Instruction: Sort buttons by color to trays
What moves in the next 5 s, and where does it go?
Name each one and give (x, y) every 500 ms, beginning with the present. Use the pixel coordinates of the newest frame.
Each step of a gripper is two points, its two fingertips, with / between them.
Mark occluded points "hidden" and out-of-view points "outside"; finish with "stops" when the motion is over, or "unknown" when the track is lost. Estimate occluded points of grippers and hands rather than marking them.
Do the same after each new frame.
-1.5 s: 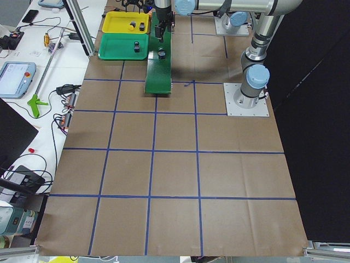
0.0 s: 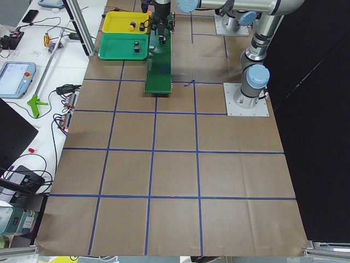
black button with green cap: (162, 40) (161, 34) (160, 28) (156, 22) (142, 16) (137, 27) (132, 39) (129, 48) stops
robot's right gripper: (169, 36)/(156, 36) (171, 37)/(159, 37) (166, 34)/(160, 34) (161, 24)/(156, 24) (146, 21)/(141, 19) (131, 34)/(125, 33) (131, 42)/(121, 40) (136, 31)/(123, 28) (149, 11)/(137, 7) outside outside

